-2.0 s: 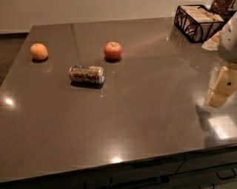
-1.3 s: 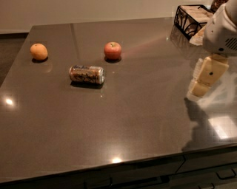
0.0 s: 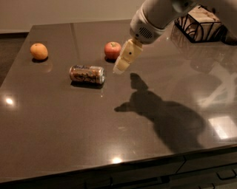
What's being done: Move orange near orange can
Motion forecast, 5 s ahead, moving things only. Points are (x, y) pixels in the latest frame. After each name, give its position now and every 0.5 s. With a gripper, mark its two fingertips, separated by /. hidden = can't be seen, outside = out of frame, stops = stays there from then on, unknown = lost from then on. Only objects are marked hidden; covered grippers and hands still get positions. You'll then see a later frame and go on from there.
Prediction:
robot gripper: (117, 72)/(133, 32) (99, 65)/(118, 30) (86, 60)/(108, 28) (75, 59)/(98, 29) (68, 58)/(91, 29) (63, 56)/(86, 29) (56, 55)/(77, 29) (49, 57)/(70, 31) (42, 59)/(64, 32) (36, 60)/(58, 34) (30, 62)/(52, 36)

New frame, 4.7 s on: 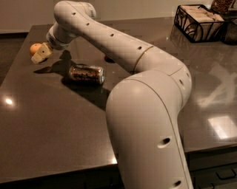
orange fruit: (39, 52) (39, 52) (39, 51) (39, 51) (39, 50) (45, 47) (49, 52) (52, 58) (54, 61) (56, 65) (59, 67)
robot gripper: (34, 61)/(56, 35) (28, 62)/(50, 36) (27, 61)/(47, 39) (30, 58)/(46, 42) (33, 55)/(45, 45) (38, 52)/(51, 42) (42, 57)/(55, 46) (45, 63)/(59, 52) (47, 67)/(61, 55) (48, 71)/(62, 59) (48, 72)/(64, 56)

